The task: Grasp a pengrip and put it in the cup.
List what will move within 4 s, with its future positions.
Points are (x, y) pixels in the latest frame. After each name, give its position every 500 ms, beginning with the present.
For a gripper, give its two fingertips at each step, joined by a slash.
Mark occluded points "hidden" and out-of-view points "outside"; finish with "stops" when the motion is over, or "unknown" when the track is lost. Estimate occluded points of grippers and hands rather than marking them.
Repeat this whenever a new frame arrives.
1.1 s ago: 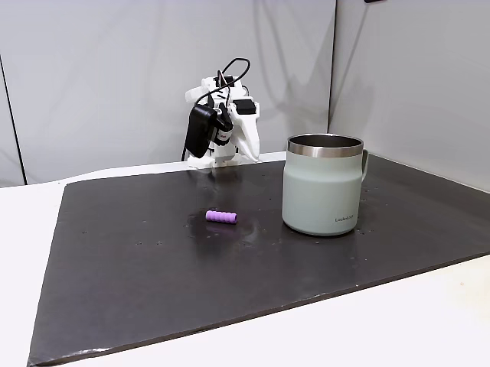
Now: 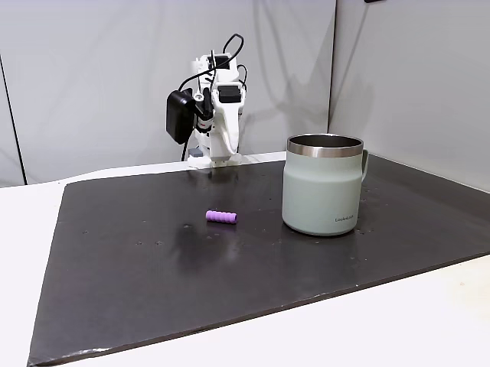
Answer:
purple pen grip: (221, 217) (221, 217) (221, 217) (221, 217) (220, 215) (218, 199) (254, 126) (295, 89) (315, 94)
white robot gripper: (234, 153)/(233, 154) (201, 190)/(202, 189) (200, 200)/(201, 195) (215, 208)/(215, 203) (224, 216)/(224, 211) (225, 201)/(224, 197) (262, 125)/(259, 124) (303, 89)/(298, 88) (323, 94)/(316, 93)

